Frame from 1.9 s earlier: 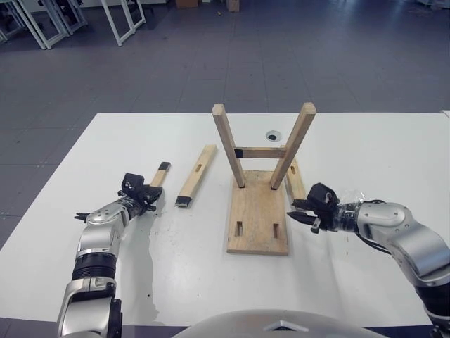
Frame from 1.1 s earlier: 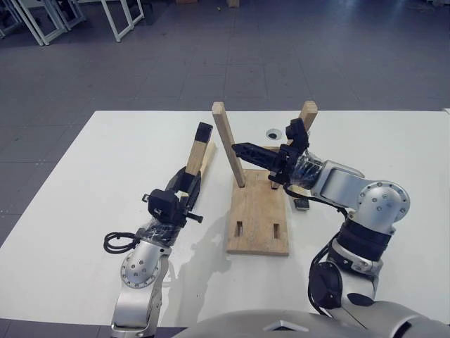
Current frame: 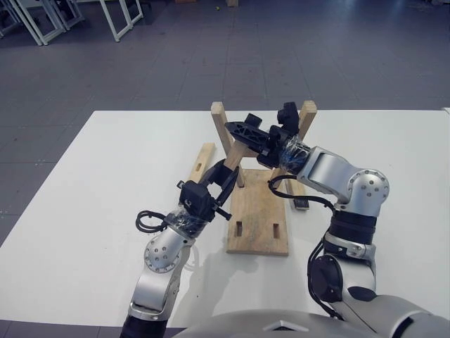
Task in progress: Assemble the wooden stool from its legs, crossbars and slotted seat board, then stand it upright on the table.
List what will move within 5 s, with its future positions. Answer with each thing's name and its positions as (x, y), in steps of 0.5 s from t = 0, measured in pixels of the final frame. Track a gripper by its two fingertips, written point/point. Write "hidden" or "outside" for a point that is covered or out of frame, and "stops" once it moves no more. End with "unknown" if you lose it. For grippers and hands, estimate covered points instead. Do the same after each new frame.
wooden stool seat with two legs: (260, 186) (260, 186) (262, 182) (264, 178) stops
short wooden crossbar with black ends: (237, 151) (233, 146) (260, 149) (286, 152) (306, 153) (300, 153) (298, 153) (299, 154) (300, 156) (323, 163) (330, 161)
slotted wooden leg: (294, 177) (294, 177) (295, 177) (297, 176) (298, 176) (295, 176) (294, 177) (296, 177) (297, 177) (315, 181) (322, 183)
left gripper: (225, 159)/(239, 168) (219, 176)/(248, 177) (220, 175)/(249, 181) (222, 175)/(249, 185) (223, 174)/(250, 188) (224, 175)/(250, 189) (224, 175)/(250, 189) (224, 175)/(250, 189) (224, 175)/(250, 189) (223, 177)/(249, 190) (221, 177)/(247, 191)
right gripper: (229, 130)/(224, 125) (226, 122)/(222, 118) (259, 124)/(251, 124) (291, 126)/(280, 130) (315, 127)/(303, 135) (310, 127)/(298, 135) (307, 127)/(295, 135) (307, 130)/(295, 137) (307, 132)/(295, 139) (334, 139)/(320, 147) (345, 132)/(326, 134)

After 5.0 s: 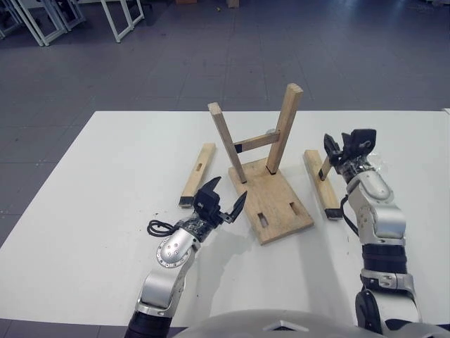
wooden stool seat with two legs: (266, 175) (266, 175) (266, 175) (266, 175) (266, 175) (261, 175) (257, 175) stops
short wooden crossbar with black ends: (330, 161) (333, 161) (334, 161) (331, 161) (329, 161) (334, 122) (345, 60) (277, 110) (261, 133) (247, 118) (252, 149)
slotted wooden leg: (322, 183) (323, 183) (323, 183) (322, 182) (322, 181) (308, 143) (290, 88) (233, 142) (220, 167) (210, 160) (218, 171)
left gripper: (221, 177)/(247, 191) (222, 174)/(248, 188) (221, 173)/(247, 186) (214, 177)/(240, 187) (207, 181)/(234, 188) (226, 179)/(244, 187) (252, 176)/(261, 186) (254, 175)/(258, 185) (253, 176)/(252, 182) (239, 157)/(235, 158) (236, 169)/(243, 177)
right gripper: (345, 132)/(326, 134) (363, 90)/(339, 88) (375, 67)/(347, 63) (360, 121)/(336, 120) (345, 176)/(326, 177) (333, 175)/(316, 176) (328, 144)/(313, 142) (285, 180)/(273, 189) (275, 197)/(266, 210) (272, 201)/(264, 220) (295, 196)/(284, 210)

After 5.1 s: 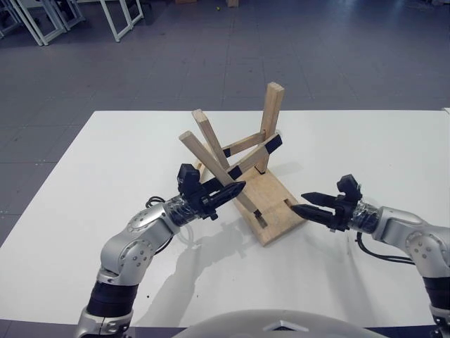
wooden stool seat with two legs: (257, 175) (258, 174) (262, 171) (263, 165) (264, 164) (264, 162) (259, 167) (253, 173) (252, 174) (249, 175) (242, 178)
short wooden crossbar with black ends: (254, 158) (262, 172) (275, 181) (286, 184) (286, 188) (271, 195) (267, 199) (264, 202) (263, 203) (252, 203) (231, 205)
slotted wooden leg: (221, 175) (229, 187) (238, 192) (251, 188) (251, 188) (231, 190) (227, 195) (222, 200) (221, 201) (210, 199) (188, 194)
slotted wooden leg: (196, 175) (196, 175) (196, 175) (196, 175) (196, 175) (196, 175) (196, 175) (196, 175) (196, 175) (196, 175) (189, 169)
left gripper: (236, 173)/(246, 183) (242, 184)/(253, 196) (251, 188)/(261, 205) (261, 187)/(268, 204) (261, 188)/(266, 206) (249, 189)/(249, 208) (241, 194)/(241, 216) (233, 199)/(234, 224) (204, 193)/(213, 214) (182, 190)/(202, 196) (174, 187)/(189, 191)
right gripper: (301, 195)/(290, 207) (299, 199)/(286, 211) (301, 198)/(287, 210) (317, 194)/(298, 204) (319, 194)/(300, 204) (319, 187)/(299, 201) (306, 191)/(286, 205) (292, 194)/(274, 210) (307, 193)/(287, 206) (310, 201)/(288, 212) (285, 203)/(267, 218)

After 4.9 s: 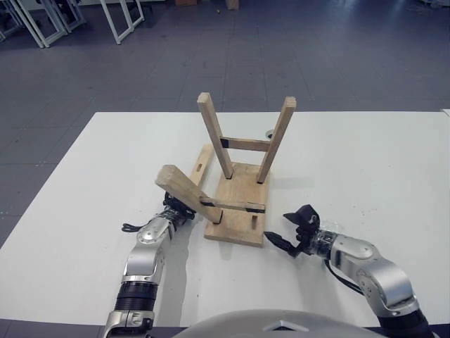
wooden stool seat with two legs: (242, 177) (240, 178) (240, 178) (240, 178) (240, 178) (240, 178) (240, 178) (240, 178) (245, 174) (254, 165) (259, 159)
short wooden crossbar with black ends: (231, 205) (229, 206) (229, 206) (230, 206) (231, 206) (231, 206) (231, 206) (231, 206) (236, 200) (246, 186) (250, 177)
slotted wooden leg: (189, 194) (186, 193) (186, 193) (187, 193) (187, 194) (187, 194) (187, 194) (187, 194) (193, 188) (207, 175) (213, 164)
slotted wooden leg: (196, 175) (160, 142) (231, 68) (247, 87) (254, 96) (269, 99) (303, 158) (309, 201) (298, 200) (292, 188) (288, 181)
left gripper: (181, 192)/(196, 195) (144, 167)/(159, 173) (182, 123)/(194, 126) (196, 134)/(206, 139) (210, 143)/(210, 147) (211, 143)/(207, 149) (187, 148)/(196, 153) (176, 165)/(194, 168) (179, 176)/(199, 179) (180, 177)/(200, 180) (200, 157)/(223, 161)
right gripper: (283, 215)/(264, 232) (295, 154)/(280, 161) (241, 116)/(243, 99) (237, 100)/(236, 87) (238, 92)/(235, 84) (256, 93)/(253, 87) (286, 151)/(283, 159) (288, 192)/(285, 210) (277, 190)/(274, 209) (274, 180)/(269, 198) (273, 173)/(267, 190)

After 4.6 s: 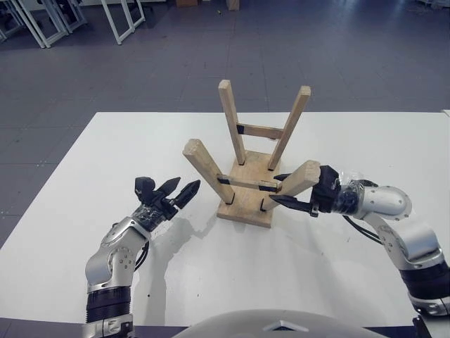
wooden stool seat with two legs: (256, 163) (260, 158) (263, 153) (266, 149) (266, 149) (263, 148) (263, 149) (257, 158) (244, 166) (240, 166) (237, 165)
short wooden crossbar with black ends: (248, 183) (250, 176) (252, 169) (254, 163) (254, 163) (252, 162) (253, 166) (248, 179) (227, 187) (204, 178) (187, 171)
slotted wooden leg: (210, 172) (214, 163) (218, 153) (221, 146) (222, 146) (221, 146) (222, 150) (214, 164) (192, 171) (177, 157) (166, 147)
slotted wooden leg: (290, 186) (288, 180) (285, 174) (283, 169) (282, 169) (282, 167) (284, 168) (281, 180) (257, 190) (226, 189) (201, 189)
left gripper: (181, 177)/(200, 180) (205, 152)/(229, 156) (228, 127)/(257, 132) (248, 112)/(278, 120) (233, 125)/(257, 137) (143, 94)/(172, 98) (136, 112)/(163, 115) (187, 175)/(208, 182) (152, 184)/(174, 190) (128, 176)/(153, 180) (118, 177)/(144, 183)
right gripper: (274, 177)/(269, 196) (273, 172)/(266, 188) (272, 166)/(264, 181) (271, 161)/(262, 175) (271, 161)/(262, 174) (270, 160)/(262, 173) (272, 162)/(265, 176) (267, 173)/(262, 190) (253, 187)/(248, 207) (251, 195)/(243, 218) (265, 199)/(256, 224)

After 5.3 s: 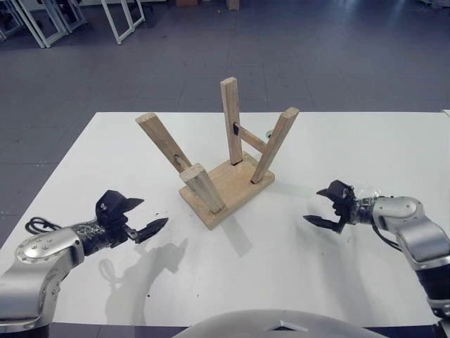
wooden stool seat with two legs: (237, 165) (237, 165) (237, 165) (248, 179) (258, 192) (262, 214) (261, 236) (258, 229) (257, 229) (257, 226) (257, 216)
short wooden crossbar with black ends: (187, 172) (187, 172) (187, 172) (194, 178) (201, 182) (205, 189) (208, 204) (214, 200) (214, 201) (214, 199) (210, 191)
slotted wooden leg: (168, 147) (168, 147) (168, 147) (182, 151) (197, 153) (210, 166) (213, 201) (214, 208) (214, 208) (214, 207) (212, 204)
slotted wooden leg: (202, 189) (202, 189) (203, 188) (198, 197) (194, 204) (189, 209) (194, 197) (203, 181) (202, 181) (203, 180) (202, 173)
left gripper: (144, 200)/(169, 218) (198, 157)/(217, 189) (219, 161)/(227, 179) (217, 177)/(220, 194) (216, 188)/(214, 205) (212, 184)/(210, 197) (208, 176)/(207, 178) (188, 151)/(189, 147) (150, 210)/(157, 221) (179, 224)/(187, 241) (195, 227)/(200, 243)
right gripper: (316, 193)/(303, 216) (314, 177)/(298, 201) (324, 157)/(304, 175) (314, 166)/(299, 189) (304, 178)/(293, 203) (308, 195)/(301, 209) (304, 183)/(301, 184) (301, 165)/(300, 159) (340, 219)/(333, 240) (308, 230)/(304, 257) (296, 226)/(292, 247)

